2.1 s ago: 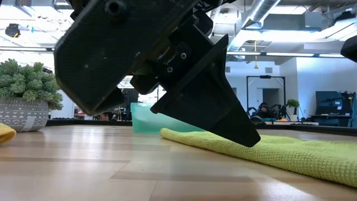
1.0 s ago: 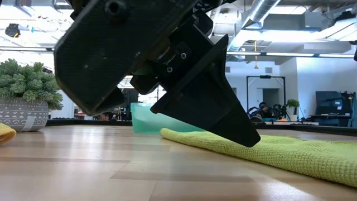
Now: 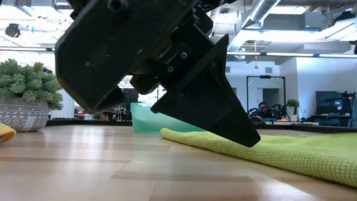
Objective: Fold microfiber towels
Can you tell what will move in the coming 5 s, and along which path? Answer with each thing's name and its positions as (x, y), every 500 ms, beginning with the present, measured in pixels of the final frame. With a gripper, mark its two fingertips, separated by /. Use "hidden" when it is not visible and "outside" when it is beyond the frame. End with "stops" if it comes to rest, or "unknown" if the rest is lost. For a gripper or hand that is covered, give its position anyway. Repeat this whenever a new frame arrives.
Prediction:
lime green microfiber towel: (292, 151) (290, 152) (290, 152) (290, 152) (290, 152) (291, 153) (293, 153) (296, 153) (299, 153) (303, 153) (306, 151)
robot's left gripper: (252, 139)/(254, 142) (252, 140)/(254, 142) (246, 144)/(248, 146) (246, 144)/(248, 146) (247, 143)/(248, 146) (246, 144)/(248, 146) (206, 143)/(207, 145) (203, 143)/(204, 145) stops

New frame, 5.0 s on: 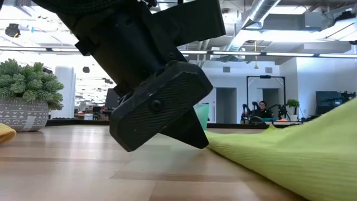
lime green microfiber towel: (306, 151) (298, 156) (298, 156) (299, 156) (304, 130) (287, 161) (286, 160) (278, 156) (265, 150) stops
robot's left gripper: (203, 142)/(204, 144) (203, 142)/(204, 144) (203, 142)/(204, 144) (199, 137)/(200, 139) (153, 125)/(154, 126) (176, 124)/(177, 126) (234, 116)/(235, 117) (187, 131)/(188, 132) (210, 120)/(211, 121) (210, 139)/(211, 141) (209, 141)/(211, 142)
robot's right gripper: outside outside outside outside (333, 59)/(321, 60) outside outside/(331, 126) (337, 97)/(317, 98) outside/(338, 118) (347, 160)/(332, 159) outside

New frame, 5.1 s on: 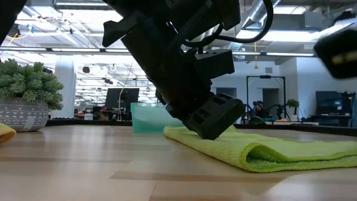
robot's left gripper: (209, 141)/(211, 143) (209, 142)/(210, 143) (219, 123)/(220, 125) (211, 113)/(212, 114) (190, 118)/(191, 120) stops
robot's right gripper: outside outside/(356, 156) outside/(349, 122) outside/(345, 154) outside/(352, 146) outside/(320, 132) (352, 136)/(349, 137) outside outside outside outside/(354, 150)

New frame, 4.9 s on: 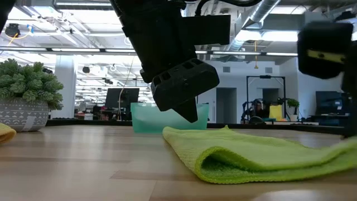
robot's right gripper: outside/(349, 139) outside outside/(338, 133) outside/(341, 131) outside/(332, 124) outside/(325, 120) outside/(352, 116) outside outside outside/(354, 138) outside/(330, 117)

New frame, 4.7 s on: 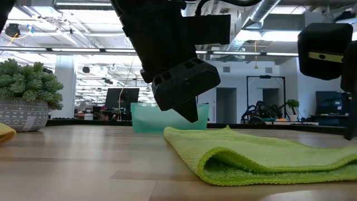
robot's right gripper: outside/(349, 137) outside/(328, 98) outside/(336, 115) outside/(349, 127) outside/(328, 130) outside/(336, 123) outside/(335, 130) outside/(342, 131) outside/(335, 126) outside/(343, 126) outside/(340, 143)

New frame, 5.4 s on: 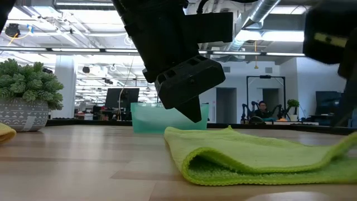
lime green microfiber towel: (260, 155) (260, 154) (260, 154) (260, 154) (271, 158) (274, 159) (278, 160) (282, 161) (282, 161) (279, 162) (279, 163)
robot's left gripper: (195, 118)/(196, 119) (195, 118)/(196, 119) (195, 118)/(196, 119) (195, 118)/(196, 119) (194, 118)/(195, 119) (187, 115)/(188, 117) (186, 117)/(187, 119) (185, 138)/(186, 140) (182, 135)/(183, 137) (192, 115)/(193, 117) outside
robot's right gripper: outside/(333, 128) outside/(319, 117) outside/(320, 112) (352, 144)/(320, 126) outside outside outside outside outside outside outside

